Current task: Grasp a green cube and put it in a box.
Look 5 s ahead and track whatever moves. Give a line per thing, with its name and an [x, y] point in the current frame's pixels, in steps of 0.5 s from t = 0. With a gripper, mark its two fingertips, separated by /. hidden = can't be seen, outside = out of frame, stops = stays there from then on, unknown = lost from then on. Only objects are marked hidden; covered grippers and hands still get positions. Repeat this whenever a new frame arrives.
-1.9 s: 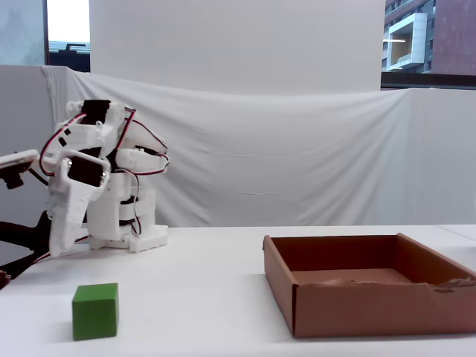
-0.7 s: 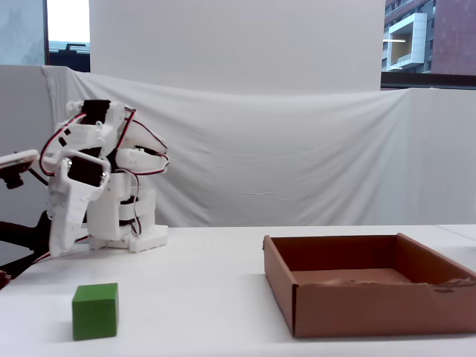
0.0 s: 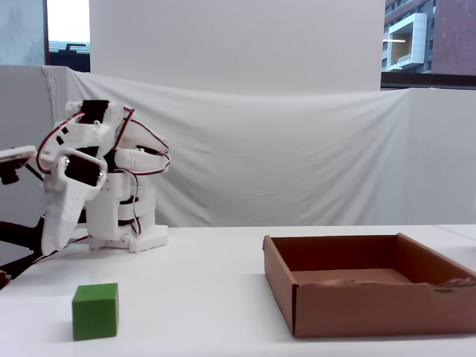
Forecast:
white robot gripper: [46, 252]/[57, 248] [44, 244]/[65, 242] [33, 246]/[62, 247] [28, 256]/[64, 257] [41, 252]/[86, 252] [30, 262]/[77, 261] [23, 274]/[74, 274] [46, 276]/[100, 276] [65, 278]/[118, 277] [65, 290]/[120, 288] [69, 300]/[123, 297]

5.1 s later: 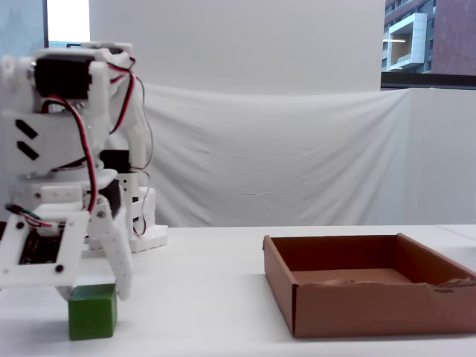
green cube: [92, 312] [92, 312] [92, 312] [91, 312] [99, 299] [122, 269] [145, 238] [178, 215] [226, 205] [264, 212] [285, 220]
white robot gripper: [70, 301]/[123, 298] [68, 305]/[123, 302] [70, 306]/[121, 303] [70, 307]/[120, 305] [79, 295]/[128, 293] [103, 265]/[148, 261] [126, 235]/[169, 230] [160, 214]/[199, 206] [208, 208]/[245, 196] [247, 210]/[284, 203] [271, 218]/[305, 211]

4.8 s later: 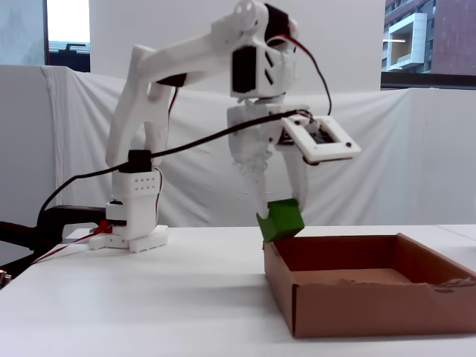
green cube: [280, 220] [293, 221] [301, 225] [302, 236] [301, 246] [301, 253] [304, 261] [309, 268] stops
white robot gripper: [265, 217]/[300, 210] [280, 219]/[312, 212] [290, 224]/[319, 217] [291, 235]/[320, 228] [289, 244]/[318, 238] [289, 250]/[318, 246] [288, 254]/[317, 249] [286, 252]/[318, 248] [274, 216]/[309, 210] [206, 204]/[250, 201] [145, 203]/[194, 201]

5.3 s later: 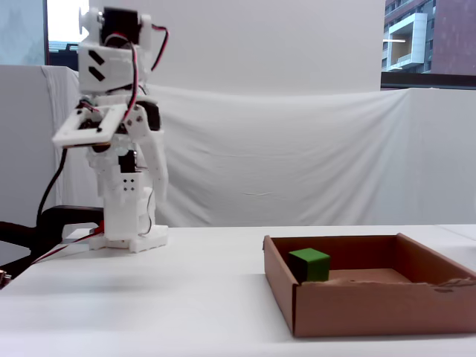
white robot gripper: [116, 212]/[161, 209] [103, 234]/[133, 234] [89, 248]/[115, 247] [72, 258]/[94, 258] [48, 253]/[63, 253] [45, 253]/[59, 252] stops

